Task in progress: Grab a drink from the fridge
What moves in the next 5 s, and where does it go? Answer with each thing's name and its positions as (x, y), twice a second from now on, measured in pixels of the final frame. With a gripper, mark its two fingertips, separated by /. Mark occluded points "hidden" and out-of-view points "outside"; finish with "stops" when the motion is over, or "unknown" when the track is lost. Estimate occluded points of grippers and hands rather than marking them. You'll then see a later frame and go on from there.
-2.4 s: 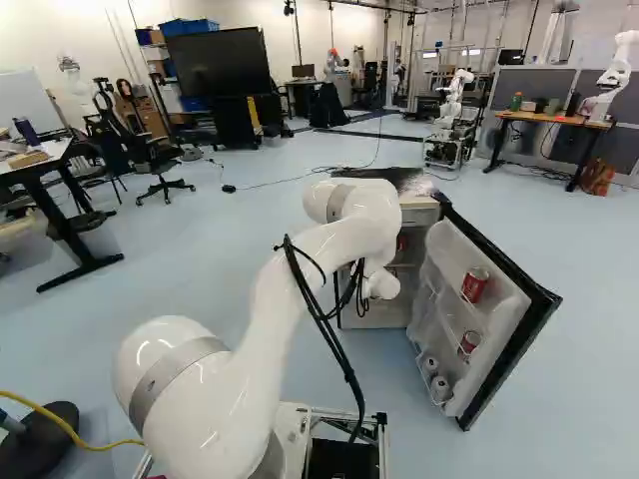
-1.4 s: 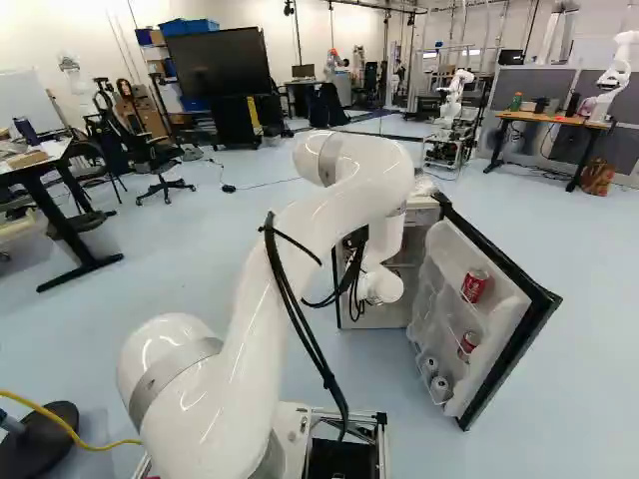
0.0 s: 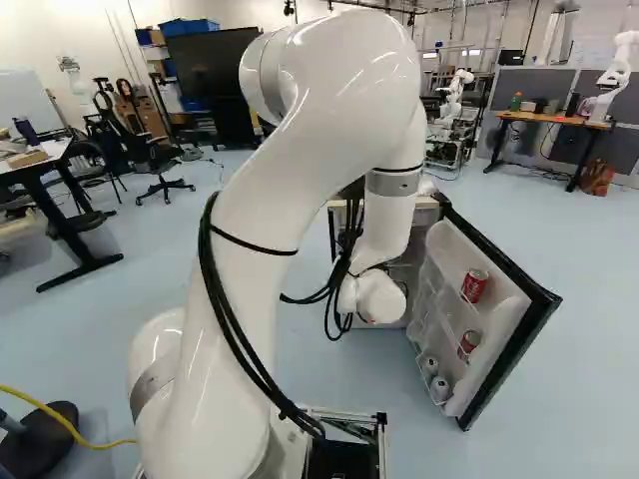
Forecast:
robot gripper: (368, 269)/(386, 269) (368, 268)/(386, 268) (367, 263)/(387, 263) (367, 256)/(388, 256) (368, 246)/(389, 246) (368, 233)/(389, 233) (368, 221)/(389, 221) (365, 211)/(385, 211) (363, 201)/(382, 201) (361, 196)/(379, 196) (359, 191)/(377, 191)

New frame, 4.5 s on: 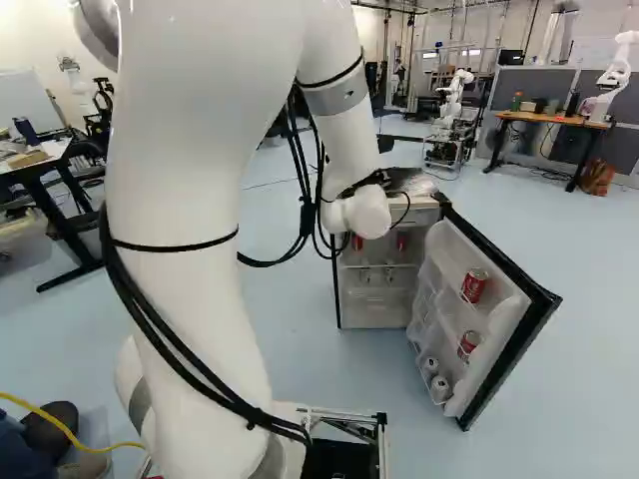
robot gripper: (361, 196)/(379, 196) (359, 191)/(377, 191) (358, 188)/(375, 188) (357, 187)/(373, 187) (357, 187)/(374, 187) (355, 187)/(376, 187) (348, 186)/(384, 186) (350, 183)/(389, 184) (352, 180)/(394, 181) (359, 178)/(406, 180) (377, 180)/(429, 183)

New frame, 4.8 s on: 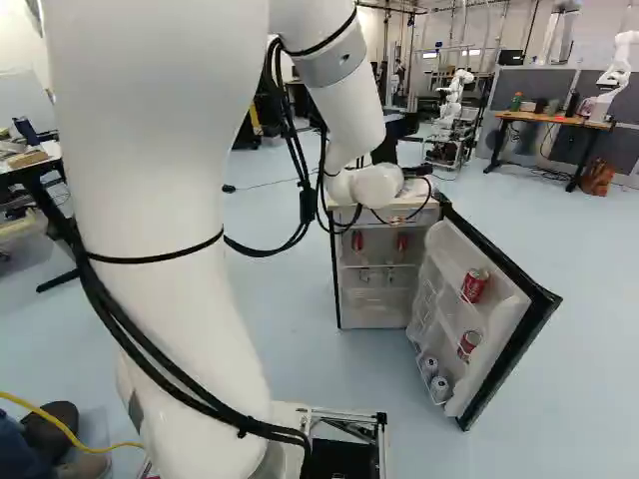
robot gripper: (368, 178)/(418, 180) (391, 183)/(444, 187) (413, 188)/(470, 195) (435, 192)/(495, 202) (453, 196)/(513, 211) (469, 202)/(528, 223) (479, 217)/(533, 244) (495, 222)/(548, 252) (508, 231)/(560, 262) (505, 243)/(555, 275) (499, 249)/(548, 284)

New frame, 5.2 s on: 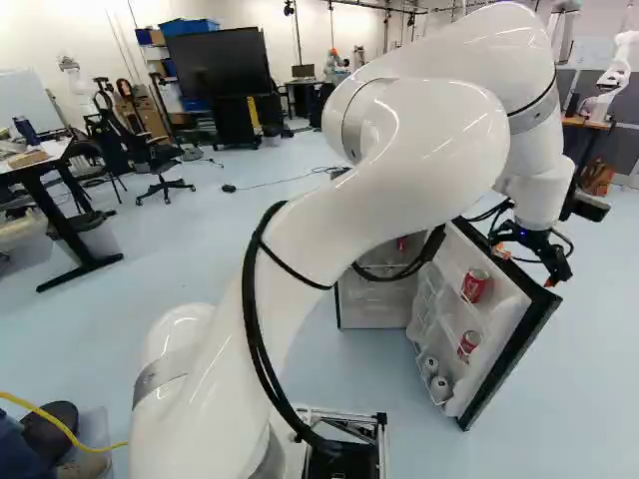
black mini fridge door: (477, 311) (453, 310) (429, 308) (405, 306) (397, 298) (389, 289) (385, 279) (386, 273) (387, 271) stops
robot gripper: (497, 250)/(545, 286) (481, 253)/(528, 288) (465, 256)/(511, 290) (449, 259)/(494, 291) (432, 260)/(476, 290) (415, 261)/(457, 289) (402, 257)/(444, 283) (390, 252)/(432, 276) (378, 248)/(419, 269) (365, 243)/(407, 262) (354, 240)/(395, 256)

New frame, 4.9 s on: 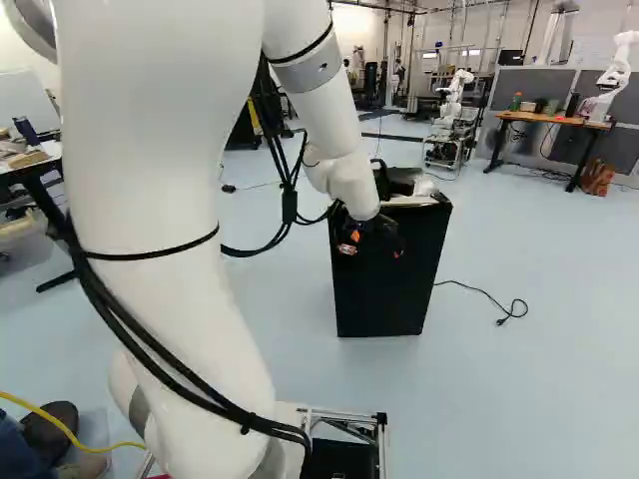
robot gripper: (355, 239)/(396, 256) (350, 241)/(390, 255) (347, 242)/(385, 253) (350, 236)/(387, 247) (351, 231)/(388, 242) (348, 229)/(384, 239) (346, 229)/(381, 238) (344, 229)/(380, 238) (340, 227)/(376, 237) (331, 222)/(369, 232) (326, 212)/(363, 221)

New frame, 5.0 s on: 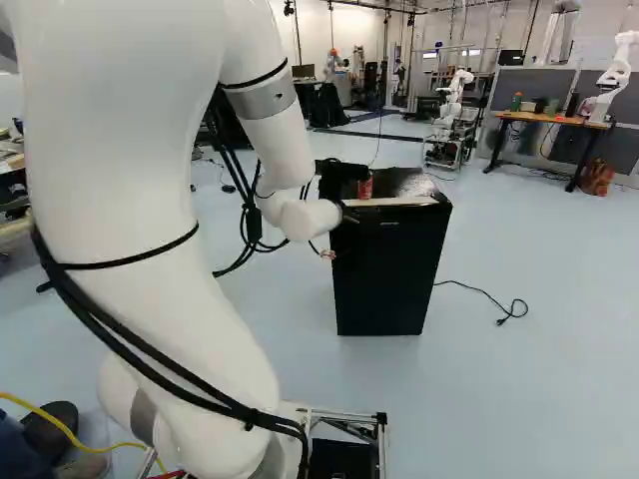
red soda can: (365, 185) (365, 185) (365, 185) (365, 185) (365, 185) (366, 182) (366, 178) (366, 169) (364, 168) (358, 168) (346, 169)
robot gripper: (326, 212)/(363, 221) (339, 190)/(380, 196) (344, 187)/(381, 192) (348, 185)/(382, 190) (351, 183)/(382, 188) (355, 181)/(380, 185) (359, 177)/(376, 181) (359, 170)/(375, 173) (357, 169)/(373, 172) (350, 169)/(367, 172) (338, 171)/(355, 174)

